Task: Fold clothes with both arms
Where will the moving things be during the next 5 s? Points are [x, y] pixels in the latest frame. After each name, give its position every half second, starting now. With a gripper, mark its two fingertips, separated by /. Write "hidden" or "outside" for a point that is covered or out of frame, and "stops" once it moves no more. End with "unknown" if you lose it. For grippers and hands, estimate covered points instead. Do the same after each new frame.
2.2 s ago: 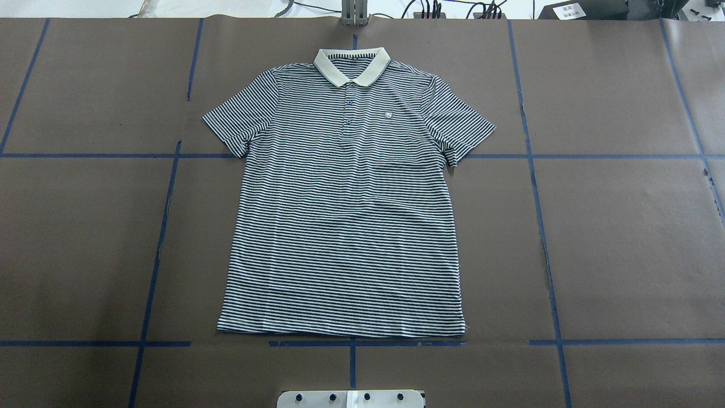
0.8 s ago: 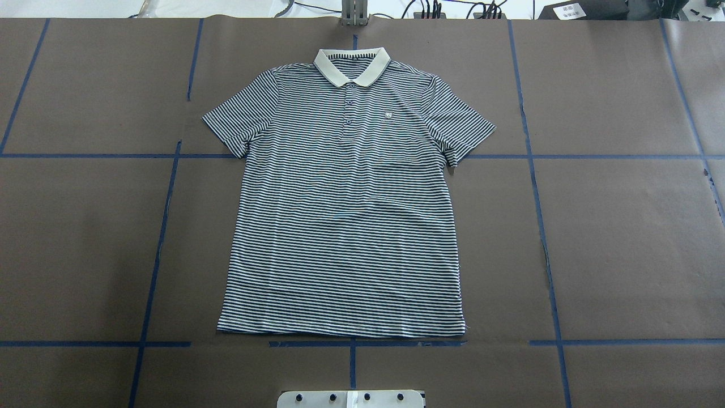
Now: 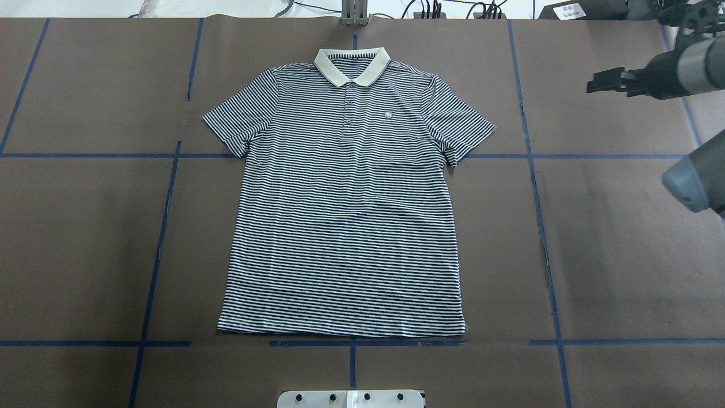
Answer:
robot's right gripper: [584, 89]/[622, 92] [493, 98]/[517, 103] [479, 113]/[500, 117] [480, 121]/[500, 124] [481, 125]/[499, 128] [490, 125]/[491, 125] [476, 107]/[476, 107] [418, 95]/[418, 96] [396, 91]/[396, 91] [379, 84]/[394, 90] [366, 77]/[405, 86]

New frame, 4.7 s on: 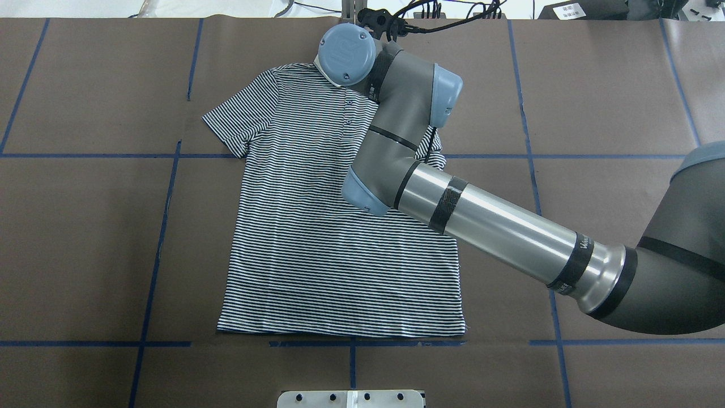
robot's left gripper: outside outside/[19, 71] [95, 66]/[122, 74] [170, 95]/[190, 96] [197, 114]/[212, 112] [199, 117]/[214, 116] [203, 115]/[217, 115] [206, 113]/[216, 113] [220, 107]/[221, 107] [273, 107]/[274, 107] [286, 106]/[301, 106]
robot's right gripper: [369, 82]/[393, 90] [380, 73]/[421, 79] [462, 68]/[505, 65] [517, 72]/[558, 67] [522, 74]/[563, 69] stops

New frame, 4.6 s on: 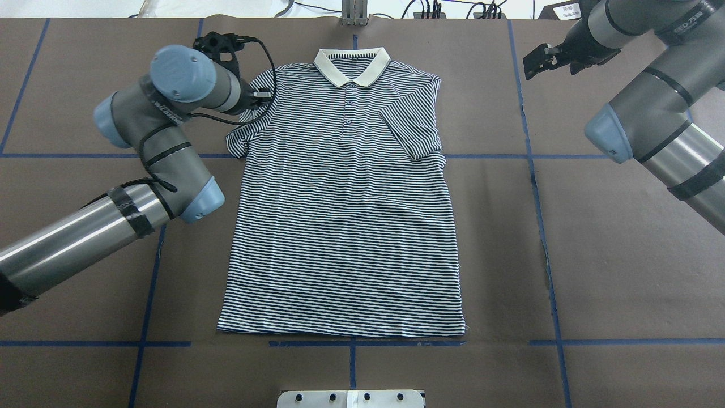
robot's left gripper: [280, 107]/[281, 107] [284, 105]/[305, 105] [260, 116]/[300, 122] [227, 159]/[268, 166] [208, 241]/[246, 244] [216, 297]/[241, 297] [213, 310]/[238, 310] [215, 312]/[236, 312] [216, 313]/[234, 313] [218, 322]/[231, 321] [227, 323]/[227, 323]
robot's right gripper: [527, 76]/[568, 71] [521, 79]/[562, 75] [466, 111]/[508, 115] [427, 228]/[472, 238] [429, 297]/[474, 310] [432, 300]/[476, 313] stops

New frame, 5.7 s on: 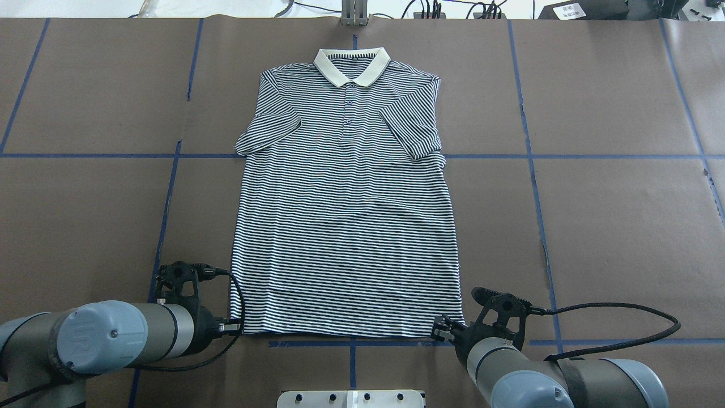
striped polo shirt: [346, 201] [346, 201] [347, 201] [349, 202] [351, 213] [352, 226] [354, 220] [355, 196] [355, 193] stops
robot's left gripper: [233, 324]/[233, 324] [233, 324]/[233, 324] [233, 324]/[233, 324] [236, 324]/[236, 324] [224, 340]/[225, 340] [206, 342]/[207, 342] [224, 227]/[224, 227] [232, 161]/[233, 161] [248, 130]/[248, 130] stops
robot's right gripper: [443, 318]/[468, 325] [446, 321]/[472, 327] [448, 321]/[464, 326] [461, 322]/[463, 322] [498, 332]/[499, 333] [527, 342]/[528, 342] [477, 253]/[478, 253] [464, 175]/[465, 175] [454, 147]/[455, 147] stops

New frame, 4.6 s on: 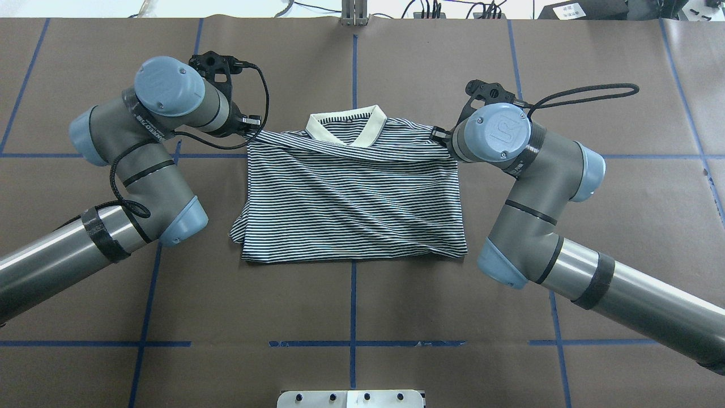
striped polo shirt: [352, 189] [352, 189] [352, 189] [352, 189] [352, 189] [352, 189] [352, 189] [345, 185] [297, 171] [274, 152] [258, 138]
robot's left gripper: [243, 131]/[244, 131] [244, 132]/[245, 132] [217, 148]/[250, 153] [212, 213]/[250, 217] [238, 245]/[252, 245] [242, 251]/[255, 251] [248, 253]/[249, 253] [220, 210]/[221, 210] [173, 123]/[173, 123] [180, 65]/[180, 66] [161, 57]/[166, 59]
robot's right gripper: [453, 148]/[454, 148] [450, 146]/[451, 147] [445, 128]/[477, 133] [447, 124]/[488, 130] [449, 124]/[489, 130] [450, 126]/[490, 131] [451, 126]/[491, 132] [451, 127]/[491, 132] [451, 127]/[491, 133] [449, 126]/[489, 132] [443, 130]/[483, 136]

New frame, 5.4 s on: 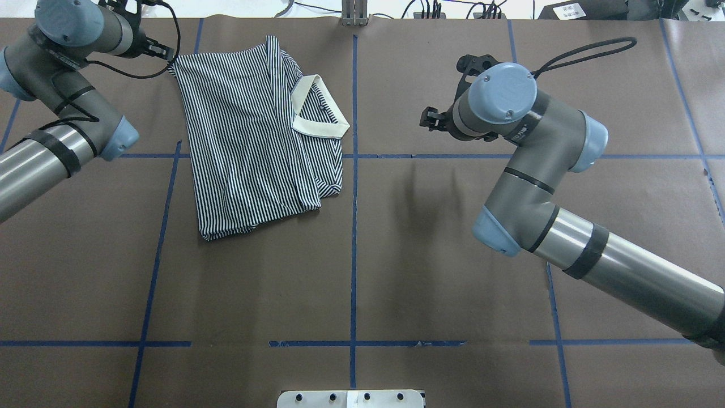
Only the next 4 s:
striped polo shirt: [258, 138] [258, 138] [258, 138] [258, 138] [258, 138] [275, 143] [303, 151] [320, 161] [337, 170]
robot's left gripper: [136, 42]/[166, 55] [129, 40]/[166, 56] [128, 42]/[165, 57] [124, 46]/[161, 61] [121, 47]/[159, 63] [121, 47]/[158, 62] [125, 46]/[162, 61] [128, 46]/[165, 62] [129, 50]/[166, 66]
robot's right gripper: [418, 122]/[454, 133] [370, 118]/[390, 131] [342, 123]/[361, 136] [330, 121]/[349, 134] [333, 123]/[343, 130] [340, 125]/[343, 126] [395, 154]/[397, 156] [423, 193]/[429, 196] [415, 207]/[448, 214]

